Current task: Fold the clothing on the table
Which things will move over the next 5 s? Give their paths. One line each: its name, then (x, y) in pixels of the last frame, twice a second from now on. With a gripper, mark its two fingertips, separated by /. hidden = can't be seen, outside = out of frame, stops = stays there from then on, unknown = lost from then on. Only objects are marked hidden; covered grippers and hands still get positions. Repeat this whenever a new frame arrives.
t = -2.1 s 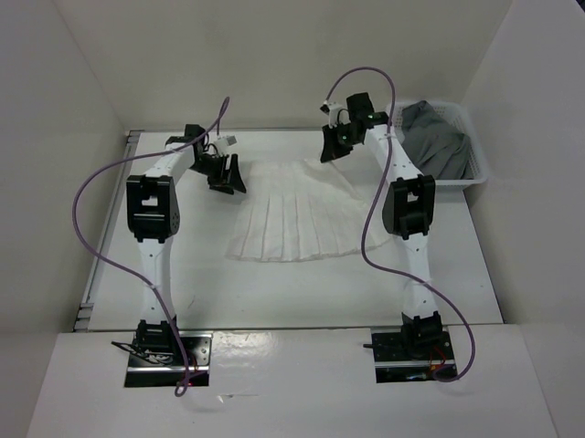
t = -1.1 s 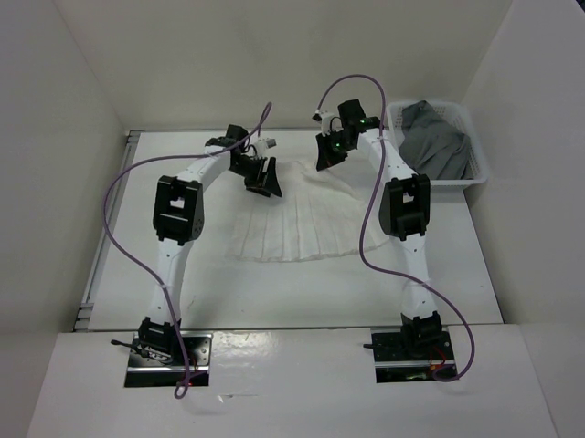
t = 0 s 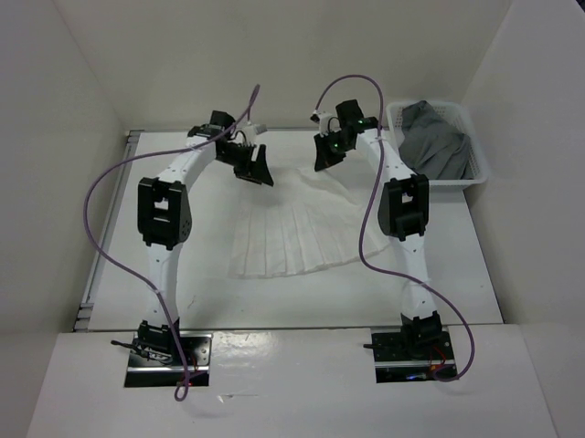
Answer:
white pleated skirt: (300, 225) (300, 226) (300, 226) (300, 226) (300, 227) (300, 225) (297, 215) (292, 206) (292, 206) (298, 220) (293, 218)
robot's left gripper: (262, 183)/(273, 184) (237, 179)/(244, 177) (242, 179)/(249, 177) (244, 179)/(251, 176) (249, 181)/(253, 179) (249, 179)/(249, 179) (246, 165)/(246, 165) (243, 152)/(243, 152) (246, 151)/(246, 151) (244, 179)/(244, 179) (239, 166)/(239, 166)
robot's right gripper: (315, 170)/(315, 170) (314, 170)/(314, 170) (314, 170)/(314, 170) (314, 170)/(314, 170) (314, 170)/(314, 170) (316, 170)/(316, 170) (324, 164)/(324, 164) (330, 140)/(330, 140) (337, 157)/(337, 157) (339, 163)/(339, 163) (337, 162)/(337, 162)

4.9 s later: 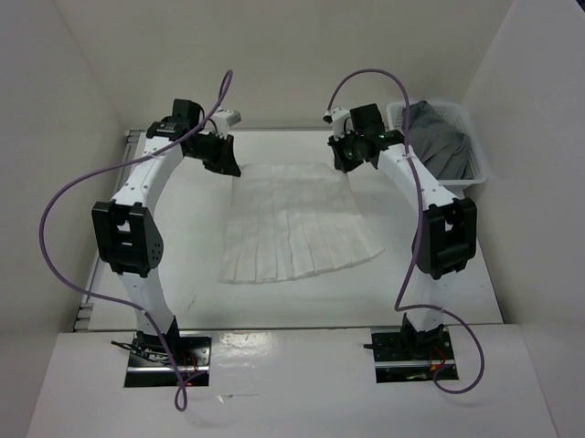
white pleated skirt: (293, 224) (292, 195) (292, 214) (306, 227) (314, 235) (313, 236) (313, 239) (316, 252) (318, 255) stops
robot's left gripper: (240, 174)/(240, 174) (237, 147)/(237, 147) (237, 180)/(237, 180) (232, 205)/(232, 205) (231, 209)/(243, 216) (268, 207)/(278, 213) (270, 219)/(280, 224) (268, 241)/(276, 244) (270, 208)/(278, 212) (266, 201)/(276, 203) (270, 192)/(279, 195)
robot's right gripper: (338, 166)/(338, 166) (337, 140)/(337, 140) (336, 167)/(336, 167) (349, 180)/(349, 180) (356, 182)/(356, 182) (356, 184)/(356, 184) (357, 185)/(357, 185) (357, 186)/(357, 186) (357, 187)/(357, 187) (360, 189)/(360, 189) (361, 191)/(361, 191)

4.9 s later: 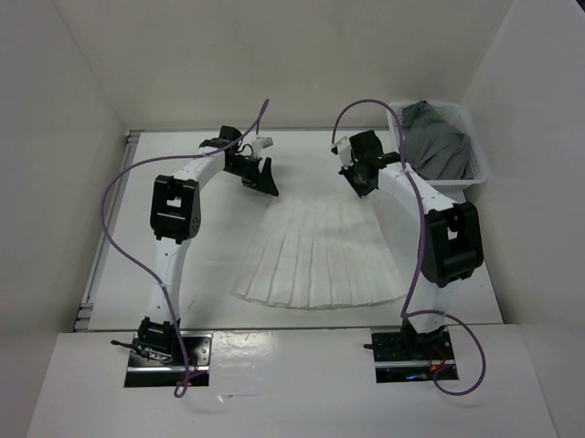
white pleated skirt: (319, 256) (320, 258) (321, 257) (315, 243) (305, 222) (295, 216) (300, 228) (296, 222) (294, 197) (294, 216) (301, 229)
robot's left gripper: (269, 193)/(279, 195) (278, 196)/(286, 198) (282, 205)/(283, 205) (271, 170)/(271, 170) (263, 163)/(263, 163) (251, 162)/(251, 162) (247, 187)/(247, 187) (243, 172)/(243, 172) (238, 151)/(238, 151) (238, 194)/(238, 194) (224, 209)/(224, 209)
robot's right gripper: (361, 191)/(361, 191) (361, 191)/(361, 191) (361, 191)/(361, 191) (357, 188)/(357, 188) (350, 162)/(350, 162) (342, 164)/(342, 164) (342, 168)/(342, 168) (342, 164)/(342, 164) (339, 143)/(339, 143) (337, 178)/(337, 178) (353, 197)/(354, 196)

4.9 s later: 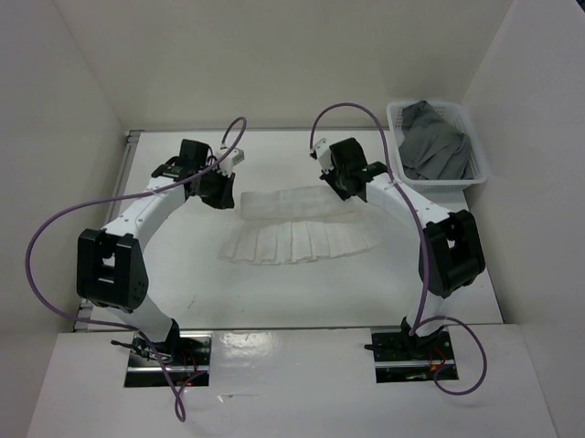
white pleated skirt: (296, 227) (313, 234) (315, 235) (309, 234) (309, 234) (309, 234) (300, 230) (296, 227) (294, 224) stops
robot's left gripper: (233, 205)/(233, 205) (221, 222)/(221, 222) (219, 220)/(223, 222) (240, 196)/(255, 206) (258, 210)/(272, 220) (253, 218)/(267, 228) (249, 225)/(263, 233) (241, 237)/(254, 244) (227, 200)/(248, 211) (229, 213)/(243, 218) (237, 218)/(248, 221)
robot's right gripper: (343, 188)/(343, 188) (342, 239)/(349, 225) (333, 238)/(341, 219) (352, 244)/(367, 227) (362, 239)/(380, 224) (359, 246)/(378, 231) (357, 231)/(377, 216) (346, 199)/(367, 185) (350, 199)/(372, 183) (361, 210)/(384, 193) (364, 210)/(386, 194)

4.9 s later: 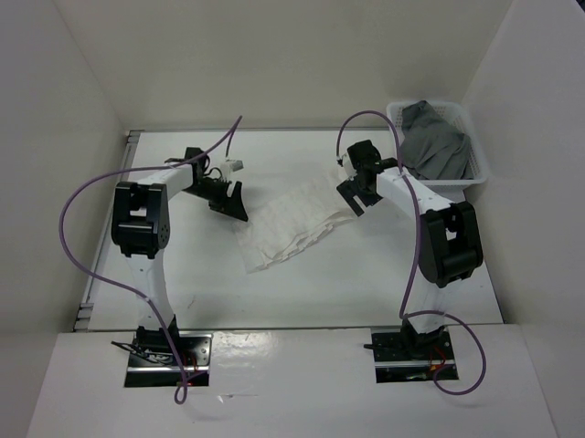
white pleated skirt: (292, 222) (295, 225) (294, 228) (292, 231) (291, 234) (291, 234) (291, 234) (291, 234) (291, 234) (290, 235) (283, 238)
robot's left gripper: (237, 217)/(248, 220) (240, 234)/(246, 234) (242, 244)/(242, 244) (236, 252)/(236, 252) (234, 253)/(234, 253) (234, 253)/(234, 253) (234, 253)/(234, 253) (234, 253)/(234, 253) (234, 253)/(234, 253) (233, 252)/(233, 252) (234, 246)/(234, 246)
robot's right gripper: (364, 210)/(386, 194) (364, 211)/(386, 194) (361, 209)/(384, 192) (344, 185)/(364, 171) (334, 196)/(348, 183) (332, 195)/(344, 184) (329, 198)/(337, 188) (328, 199)/(334, 193) (329, 201)/(330, 200) (333, 203)/(333, 203) (315, 189)/(315, 189)

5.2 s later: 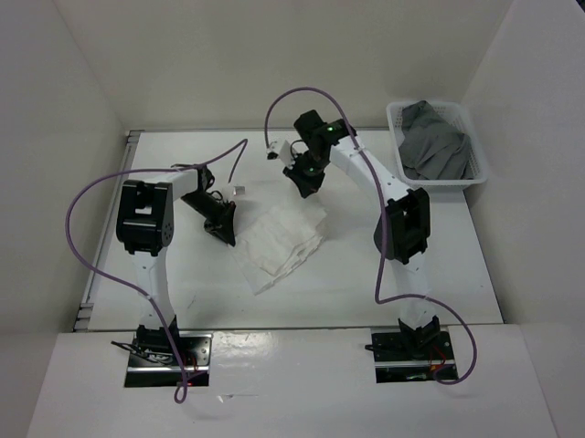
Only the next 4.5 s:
white pleated skirt: (279, 241) (276, 247) (274, 246) (273, 246) (271, 245) (268, 243) (266, 243) (265, 245) stops
robot's left gripper: (234, 245)/(234, 245) (234, 244)/(235, 244) (234, 243)/(234, 243) (234, 243)/(234, 243) (233, 242)/(233, 242) (189, 213)/(203, 214) (227, 204)/(235, 206) (266, 229)/(270, 229) (265, 244)/(268, 239) (223, 152)/(240, 168)
robot's right gripper: (303, 196)/(303, 196) (281, 224)/(281, 224) (269, 231)/(269, 231) (263, 248)/(263, 238) (265, 242)/(266, 230) (309, 214)/(314, 204) (349, 224)/(357, 214) (372, 232)/(386, 221) (373, 237)/(387, 226) (382, 220)/(404, 210)

